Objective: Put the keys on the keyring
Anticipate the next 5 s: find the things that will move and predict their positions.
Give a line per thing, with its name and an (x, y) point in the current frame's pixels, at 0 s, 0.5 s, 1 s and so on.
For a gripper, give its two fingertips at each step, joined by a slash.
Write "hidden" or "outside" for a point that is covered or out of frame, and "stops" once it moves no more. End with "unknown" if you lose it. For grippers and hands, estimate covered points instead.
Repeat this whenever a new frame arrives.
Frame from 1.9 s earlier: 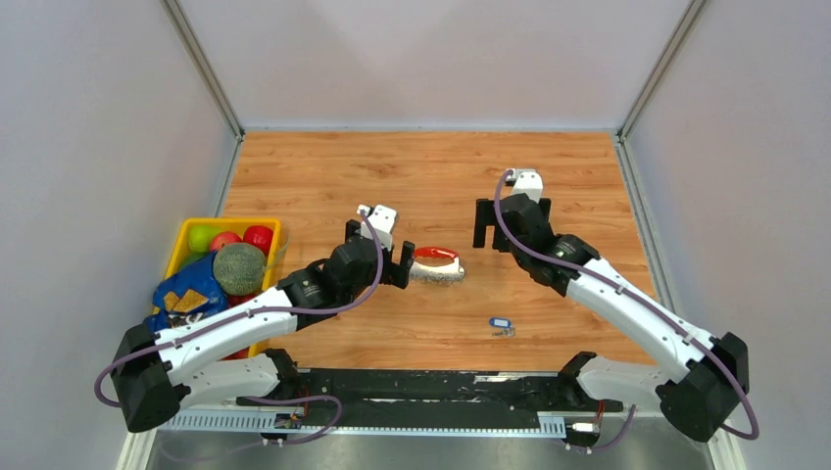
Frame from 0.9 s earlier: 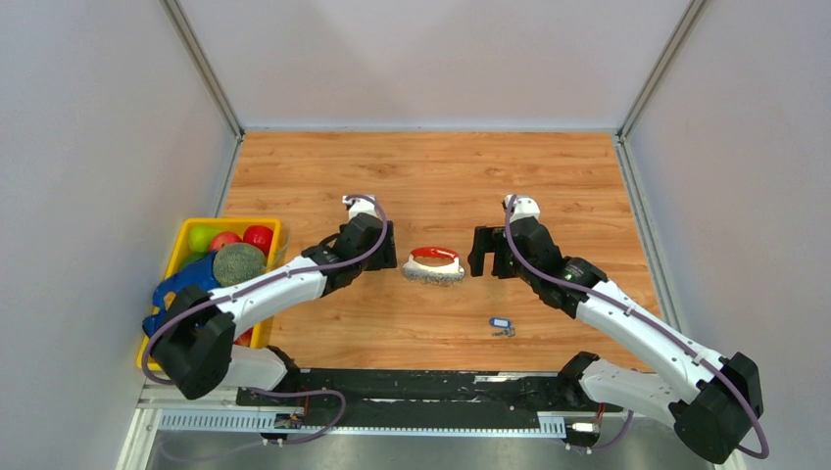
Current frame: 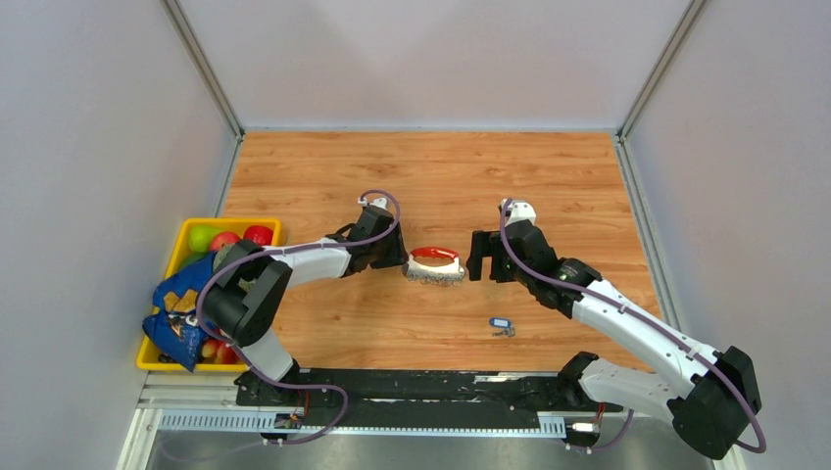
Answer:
metal keyring holder with red handle: (434, 266) (434, 266) (427, 266) (420, 267) (415, 271) (412, 278) (404, 287) (407, 287) (406, 296) (411, 295) (414, 296)
robot's left gripper: (394, 259)/(407, 257) (399, 260)/(399, 260) (395, 254)/(395, 254) (401, 249)/(401, 249) (402, 244)/(402, 244) (400, 253)/(400, 253) (399, 264)/(399, 264) (402, 267)/(402, 267) (406, 270)/(406, 270) stops
robot's right gripper: (468, 264)/(505, 261) (468, 264)/(505, 261) (465, 266)/(501, 263) (444, 283)/(473, 266) (420, 295)/(439, 272) (418, 292)/(430, 271) (410, 287)/(415, 275) (403, 298)/(406, 285) (405, 292)/(408, 281) (408, 286)/(410, 280) (411, 280)/(411, 280)

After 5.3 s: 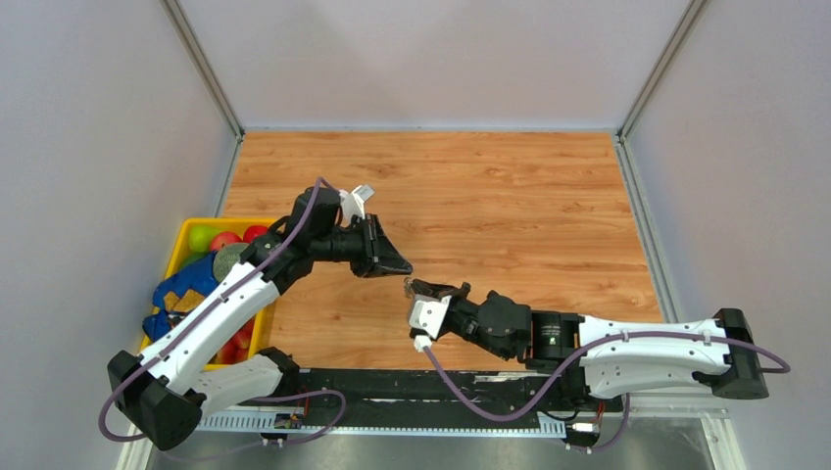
metal keyring holder with red handle: (415, 296) (422, 310) (430, 319) (437, 326) (461, 327) (480, 327) (480, 332) (479, 338) stops
robot's left gripper: (409, 268)/(411, 267) (408, 247)/(418, 243) (422, 261)/(427, 261) (420, 262)/(418, 271) (433, 264)/(435, 273) (473, 292)/(484, 300) (501, 296)/(511, 309) (510, 306)/(514, 323) (519, 313)/(516, 329) (516, 321)/(512, 332) (512, 328)/(511, 331)
robot's right gripper: (414, 284)/(414, 283) (431, 297)/(431, 297) (434, 293)/(434, 293) (427, 296)/(427, 295) (464, 295)/(464, 294) (490, 291)/(490, 290) (484, 296)/(484, 296) (480, 304)/(480, 303) stops

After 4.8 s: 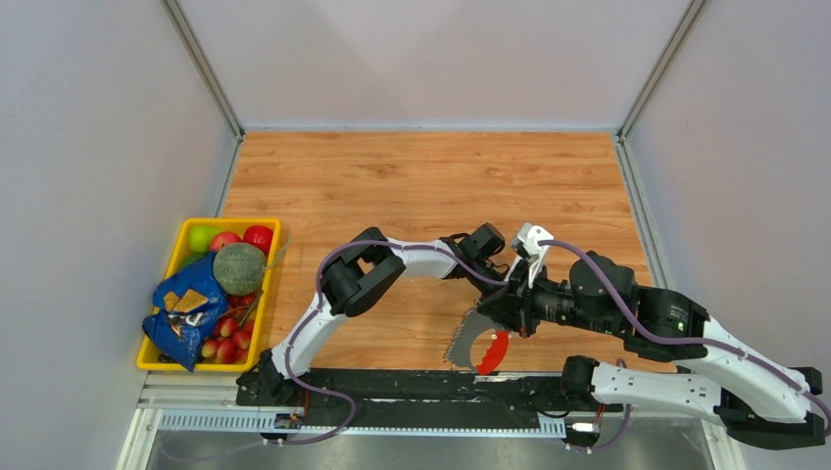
metal keyring holder with red handle: (476, 341) (477, 341) (479, 341) (474, 338) (461, 320) (453, 304) (449, 290) (444, 282) stops
key with blue tag: (501, 326) (501, 326) hidden (475, 254) (438, 243) (425, 253) (421, 263) (426, 267) stops
robot's left gripper: (514, 326)/(511, 331) (511, 330)/(511, 330) (503, 304)/(503, 304) (475, 245)/(475, 245) (434, 226)/(434, 226) (428, 241)/(428, 241) (422, 250)/(422, 250) (428, 258)/(428, 258) stops
robot's right gripper: (478, 307)/(478, 307) (478, 307)/(478, 307) (479, 311)/(479, 311) (475, 304)/(475, 303) (466, 285)/(466, 285) (453, 273)/(453, 273) (447, 262)/(447, 261) (443, 256)/(443, 255) (441, 256)/(442, 256) (439, 259)/(439, 259) (437, 262)/(438, 262)

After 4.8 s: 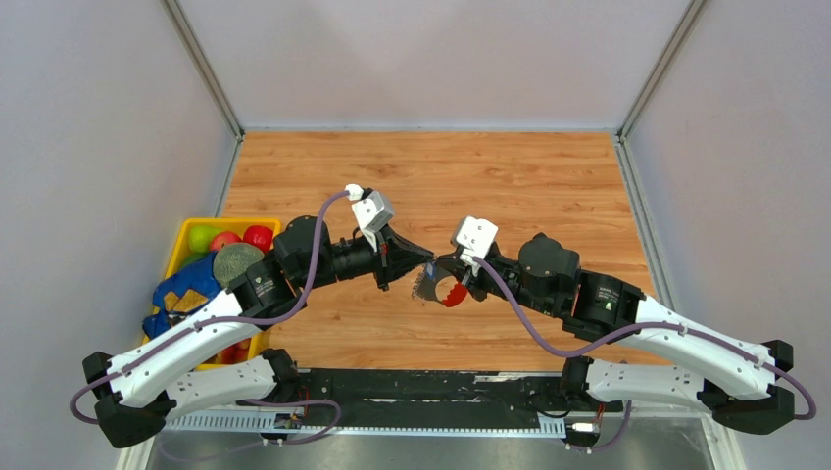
metal keyring holder with red handle: (440, 284) (442, 285) (444, 284) (446, 282) (446, 287) (440, 297) (437, 306) stops
key with blue tag: (430, 269) (431, 269) (431, 269) (428, 267) (429, 271) (427, 278) (423, 286) stops
robot's left gripper: (433, 256)/(433, 256) (434, 254)/(434, 254) (434, 253)/(434, 253) (433, 252)/(433, 252) (431, 251)/(435, 259) (411, 255)/(416, 283) (412, 263)/(412, 296) (420, 286)/(420, 288) (428, 287)/(428, 287) (425, 283)/(425, 283) (427, 276)/(427, 276)
robot's right gripper: (438, 261)/(438, 260) (438, 262)/(439, 262) (441, 262)/(441, 262) (442, 264)/(442, 264) (445, 267)/(445, 266) (442, 274)/(442, 273) (434, 285)/(434, 284) stops

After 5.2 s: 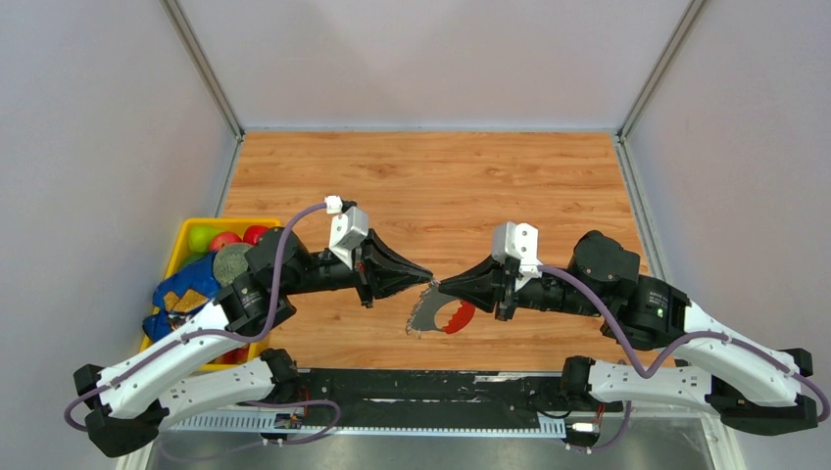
metal keyring holder with red handle: (440, 310) (440, 315) (439, 321) (435, 332) (431, 338) (431, 337) (430, 333) (430, 334) (433, 319) (429, 300) (418, 306)
key with blue tag: (427, 291) (427, 293) (424, 299) (418, 309) (414, 315) (413, 315) (413, 314) (412, 315) (415, 303) (409, 290) (399, 298)
robot's left gripper: (431, 275)/(431, 275) (430, 275)/(430, 276) (419, 264)/(420, 287) (415, 278)/(413, 304) (414, 287)/(410, 307) (419, 290)/(416, 306) (418, 297)/(417, 302) (418, 303)/(418, 303) (426, 285)/(426, 285) (417, 273)/(417, 273) (407, 284)/(407, 284)
robot's right gripper: (439, 287)/(439, 286) (440, 289)/(440, 289) (437, 295)/(437, 295) (432, 306)/(432, 305) (426, 310)/(426, 309) (425, 308)/(425, 308) (425, 307)/(425, 307) (425, 306)/(425, 306) (437, 303)/(439, 281) (429, 288)/(436, 266) (420, 299)/(423, 284)

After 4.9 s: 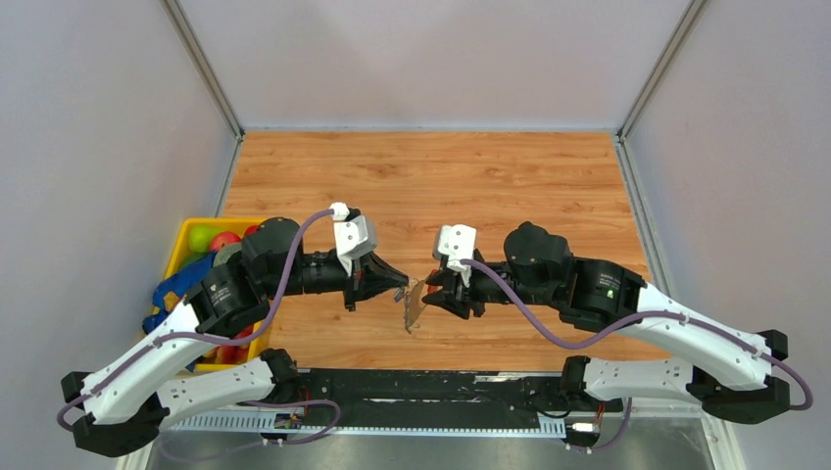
metal keyring holder with red handle: (419, 302) (414, 314) (409, 321) (408, 322) (408, 322) (408, 321) (417, 318) (413, 318) (412, 319) (412, 320) (419, 320)
key with blue tag: (400, 295) (395, 305) (392, 308) (389, 310) (388, 310) (388, 310) (399, 307) (402, 305) (402, 308) (405, 308) (408, 304)
robot's left gripper: (408, 281)/(408, 281) (404, 292)/(404, 292) (401, 295)/(401, 295) (399, 297)/(399, 297) (397, 297)/(397, 297) (397, 297)/(397, 297) (389, 285)/(391, 300) (399, 281)/(401, 298) (403, 286)/(404, 300) (406, 297)/(406, 297) (408, 297)/(408, 297)
robot's right gripper: (424, 298)/(427, 283) (413, 300)/(415, 286) (405, 298)/(405, 290) (403, 298)/(403, 288) (401, 297)/(402, 289) (401, 296)/(401, 296) (410, 294)/(410, 294) stops

